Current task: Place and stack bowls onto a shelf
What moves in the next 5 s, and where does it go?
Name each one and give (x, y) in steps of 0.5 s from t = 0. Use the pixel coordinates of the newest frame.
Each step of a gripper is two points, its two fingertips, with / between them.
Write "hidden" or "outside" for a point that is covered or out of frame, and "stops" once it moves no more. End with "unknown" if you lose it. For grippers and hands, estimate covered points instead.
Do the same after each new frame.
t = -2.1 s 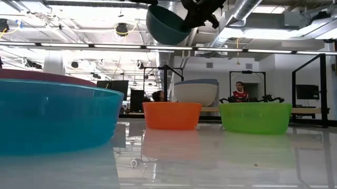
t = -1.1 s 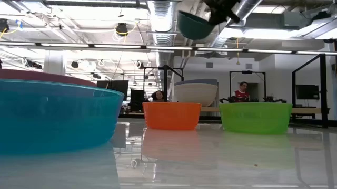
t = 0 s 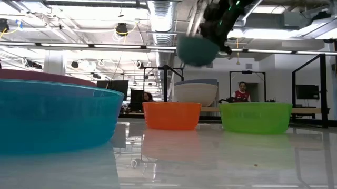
dark teal bowl: (197, 51) (199, 59) (201, 66) (202, 71) (202, 75) (200, 83) (199, 88) stops
robot's left gripper: outside outside outside outside outside outside outside (90, 25)/(91, 18) (66, 69)/(65, 64) (56, 95)/(54, 92) (45, 106)/(43, 105)
robot's right gripper: (205, 58)/(206, 58) (212, 53)/(213, 54) (210, 71)/(210, 71) (211, 76)/(212, 77) (209, 81)/(210, 81) (209, 81)/(212, 82) (206, 73)/(211, 76) (213, 41)/(218, 45) stops

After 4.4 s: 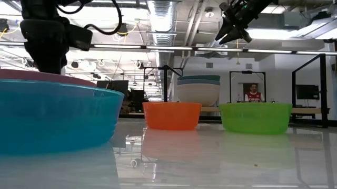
pink bowl: (34, 101) (34, 101) (40, 103) (68, 86) (110, 57) (144, 25) (151, 10) (160, 17) (167, 18) (170, 16) (170, 17)
robot's left gripper: (58, 91)/(57, 88) (45, 107)/(42, 105) (48, 105)/(48, 105) (74, 93)/(74, 93) (107, 69)/(107, 69) (131, 29)/(131, 29) (136, 10)/(136, 10) (142, 17)/(142, 17) (151, 17)/(151, 17) stops
robot's right gripper: (215, 40)/(219, 45) (216, 41)/(220, 45) (217, 42)/(221, 46) (217, 42)/(221, 47) (217, 42)/(221, 47) (217, 42)/(221, 46) (215, 40)/(219, 45) (204, 27)/(208, 31) (199, 19)/(203, 22) (193, 1)/(197, 5) (186, 10)/(191, 13)

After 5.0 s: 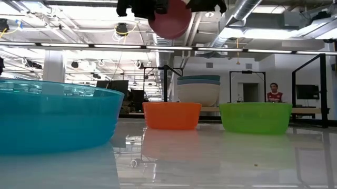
pink bowl: (170, 17) (172, 16) (173, 17) (175, 18) (176, 18) (175, 17) (174, 16) (172, 15) (172, 15) (177, 16) (179, 18)
robot's left gripper: (153, 18)/(153, 18) (155, 17)/(155, 17) (156, 17)/(156, 17) (159, 17)/(160, 17) (160, 17)/(168, 15) (158, 18)/(166, 18) (161, 20)/(171, 19) (152, 18)/(164, 17) (159, 21)/(171, 13) (160, 18)/(171, 7) (163, 16)/outside
robot's right gripper: (186, 10)/(191, 13) (187, 13)/(194, 17) (189, 15)/(192, 17) (190, 16)/(192, 17) (190, 17)/(191, 18) (191, 19)/(192, 20) (191, 20)/(192, 20) (191, 20)/(192, 21) (191, 20)/(192, 21) (192, 20)/(193, 21) (194, 23)/(195, 23)

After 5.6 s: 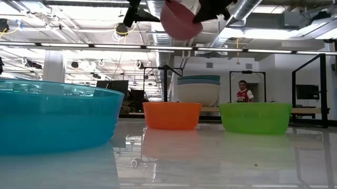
pink bowl: (181, 20) (187, 33) (197, 48) (198, 63) (199, 80) (198, 82) stops
robot's left gripper: (161, 18)/(171, 1) (148, 23)/(159, 9) (144, 28)/(155, 15) (142, 30)/(154, 17) (141, 31)/(153, 19) (141, 32)/(153, 19) (141, 31)/(153, 18) (140, 44)/(148, 30) (152, 81)/(159, 74) (155, 111)/(162, 109) (151, 116)/(153, 115)
robot's right gripper: (194, 25)/(196, 26) (198, 31)/(199, 32) (211, 50)/(212, 50) (211, 61)/(212, 61) (211, 76)/(213, 76) (211, 79)/(215, 80) (197, 53)/(202, 56) (219, 28)/(222, 34) outside/(257, 3) outside/(277, 5) (271, 11)/(275, 16)

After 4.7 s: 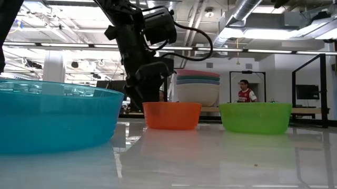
orange plastic bowl: (172, 115) (161, 115) (176, 64) (185, 23) (190, 13) (195, 10) (200, 12) (205, 14) (222, 23) (242, 49) (247, 79)
robot's left gripper: (150, 117)/(157, 116) (152, 114)/(153, 114) (166, 64)/(166, 64) (174, 17)/(174, 17) (180, 5)/(180, 5) (185, 0)/(185, 0) outside outside outside outside outside
robot's right gripper: (273, 3)/(277, 9) (267, 13)/(272, 19) (253, 9)/(258, 14) outside outside/(214, 1) (206, 4)/(212, 6) (209, 7)/(210, 7) (207, 8)/(208, 9) (223, 20)/(224, 20) (252, 47)/(253, 47) (254, 80)/(255, 81)

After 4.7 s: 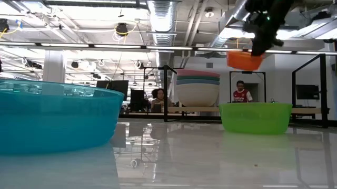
orange plastic bowl: (245, 60) (248, 91) (255, 100) (260, 101) (261, 100) (263, 97) stops
green plastic bowl: (255, 118) (255, 118) (255, 118) (255, 118) (255, 118) (255, 118) (255, 118) (255, 118) (255, 118) (255, 118) (264, 119)
robot's right gripper: (251, 59)/(252, 59) (254, 90)/(255, 90) (264, 101)/(265, 101) (269, 102)/(272, 102) (264, 92)/(272, 94) (249, 51)/(255, 55) (240, 28)/(243, 37) (252, 60)/(256, 64) (249, 92)/(254, 96) (255, 103)/(261, 106) (263, 116)/(265, 117)

